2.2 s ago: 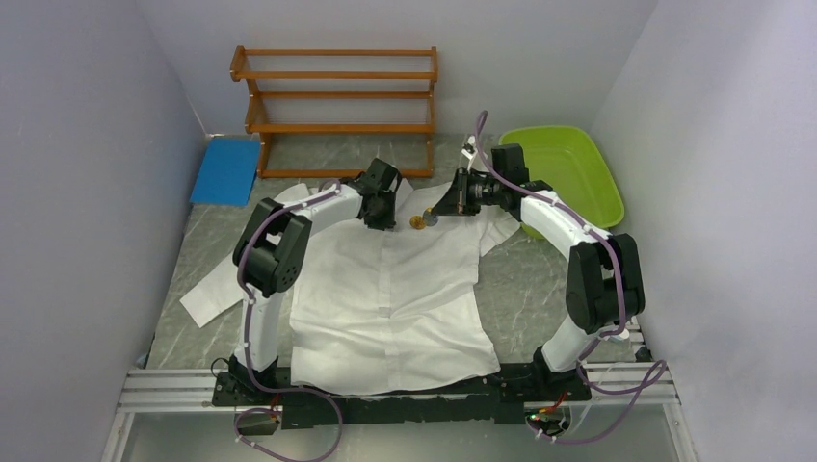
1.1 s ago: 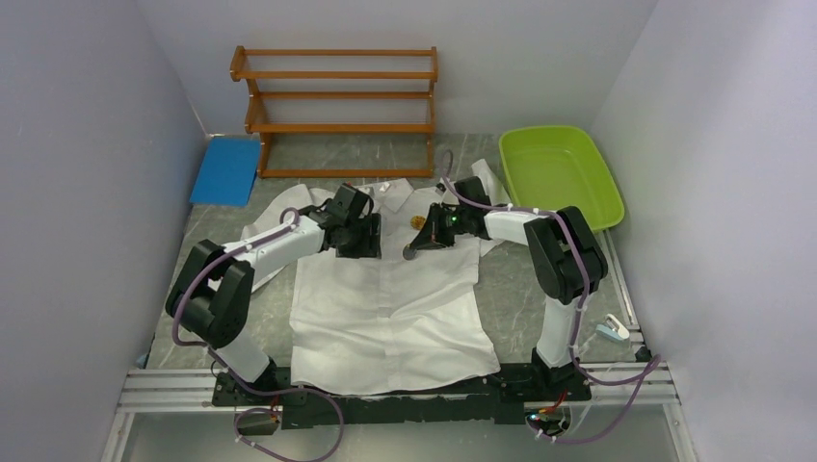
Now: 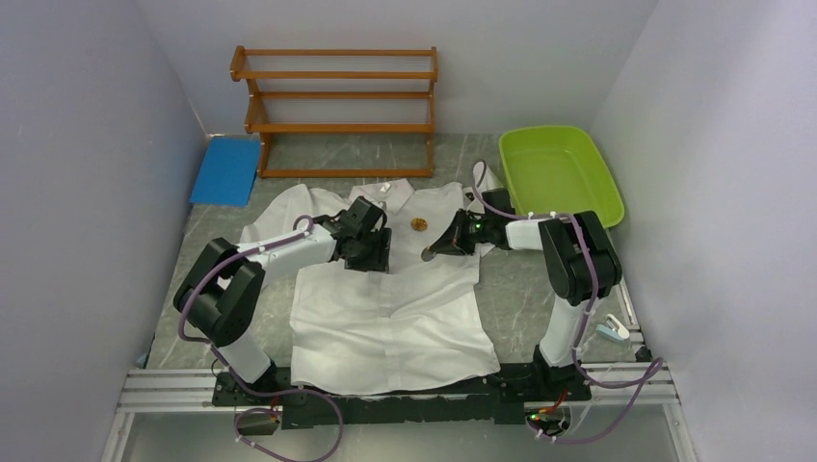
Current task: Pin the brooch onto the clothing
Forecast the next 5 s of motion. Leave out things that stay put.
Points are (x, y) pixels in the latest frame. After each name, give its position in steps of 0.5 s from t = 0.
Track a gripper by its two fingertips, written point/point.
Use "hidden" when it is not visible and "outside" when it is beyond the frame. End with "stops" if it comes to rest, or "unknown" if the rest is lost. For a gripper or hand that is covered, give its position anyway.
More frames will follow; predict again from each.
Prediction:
grey round brooch: (428, 254) (435, 252) (439, 255) hidden hidden hidden hidden hidden (440, 240) (439, 241) (442, 248)
gold round brooch: (419, 225) (423, 227) (426, 230) (426, 230) (426, 231) (427, 230) (429, 228) hidden (434, 235) hidden hidden
robot's left gripper: (367, 269)/(387, 270) (381, 256)/(398, 261) (427, 246)/(435, 259) (437, 250)/(442, 265) (437, 242)/(444, 258) (441, 249)/(441, 249) (444, 238)/(444, 239) (441, 247)/(442, 247) (435, 242)/(435, 242) (435, 244)/(435, 244) (438, 251)/(438, 251)
robot's right gripper: (431, 249)/(432, 249) (440, 248)/(440, 249) (444, 248)/(444, 248) (445, 248)/(445, 248) (445, 246)/(445, 246) (446, 241)/(446, 242) (449, 221)/(457, 225) (453, 206)/(472, 209) (462, 205)/(486, 201) (455, 241)/(475, 222) (447, 260)/(454, 230)

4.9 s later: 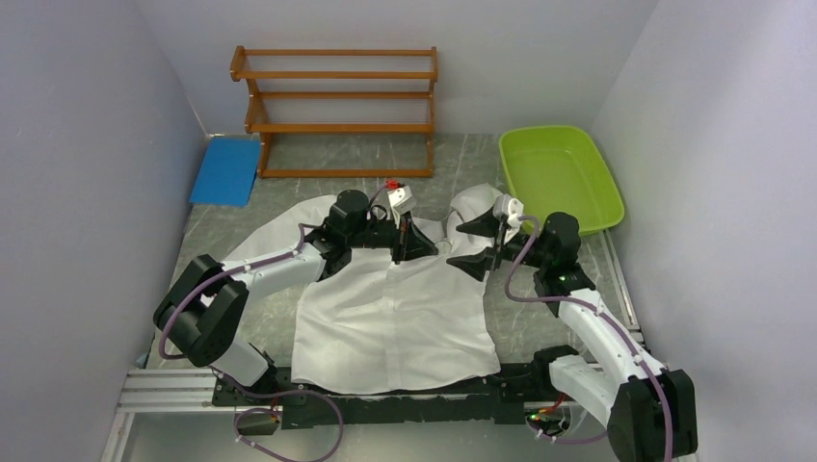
robot's right gripper: (447, 259)/(456, 228) (445, 265)/(449, 244) (442, 255)/(445, 237) (441, 250)/(443, 242) (440, 245)/(441, 242) (439, 252)/(442, 236) (438, 251)/(440, 240) (434, 248)/(434, 245) stops

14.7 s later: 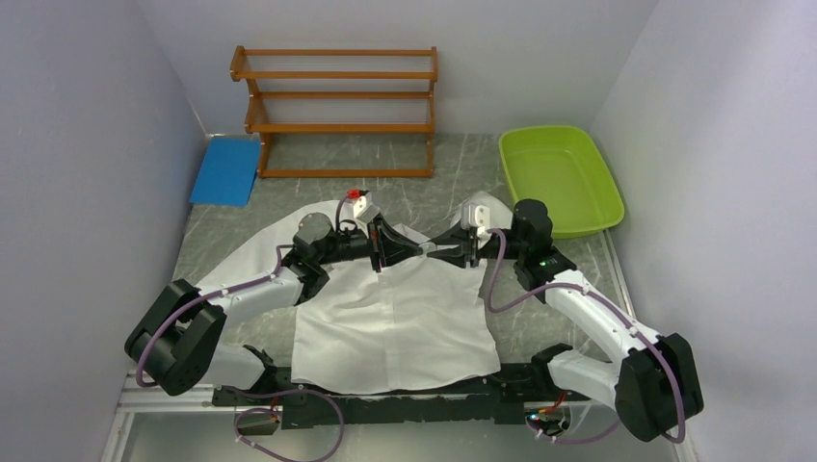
grey round brooch: (428, 246) (425, 245) (423, 252) (421, 261) (421, 273) (424, 283) (424, 283) (422, 284) (409, 285) hidden hidden
robot's left gripper: (422, 250)/(422, 250) (420, 247)/(420, 247) (420, 246)/(420, 246) (416, 249)/(416, 249) (419, 265)/(416, 281) (401, 205)/(418, 246) (368, 198)/(397, 205) (374, 239)/(380, 238) (358, 221)/(358, 221) (338, 187)/(338, 187) (336, 211)/(336, 211)
robot's right gripper: (427, 253)/(427, 242) (425, 245)/(425, 244) (426, 252)/(427, 237) (429, 244)/(444, 206) (442, 211)/(470, 201) (442, 208)/(468, 206) (427, 217)/(449, 218) (415, 242)/(434, 241) (408, 233)/(409, 233) (404, 166)/(404, 166) (398, 226)/(410, 227)

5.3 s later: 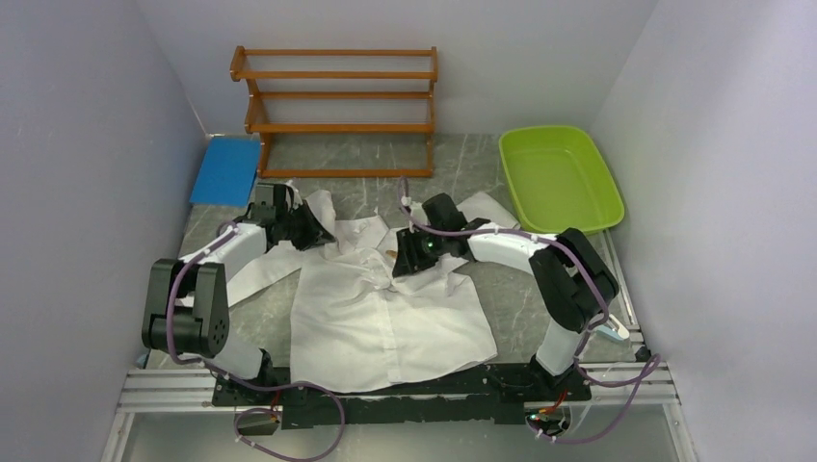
white shirt: (371, 295) (371, 295) (371, 295) (371, 295) (371, 295) (372, 280) (371, 272) stops
gold round brooch: (393, 254) (394, 254) (395, 254) (396, 254) (396, 254) (413, 208) (411, 199) (412, 208) stops
robot's left gripper: (333, 239)/(333, 239) (331, 244)/(331, 244) (333, 244)/(333, 244) (333, 245)/(334, 245) (334, 230)/(334, 230) (334, 195)/(334, 195) (325, 186)/(339, 175) (266, 215)/(291, 194) (250, 271)/(267, 249) (254, 261)/(255, 260) (211, 276)/(211, 276)
robot's right gripper: (394, 273)/(403, 270) (398, 238)/(417, 235) (397, 237)/(416, 233) (414, 237)/(434, 231) (422, 238)/(422, 238) (442, 172)/(443, 172) (435, 165)/(448, 169) (473, 179)/(497, 184) (484, 225)/(509, 230) (483, 228)/(508, 233) (493, 219)/(517, 225)

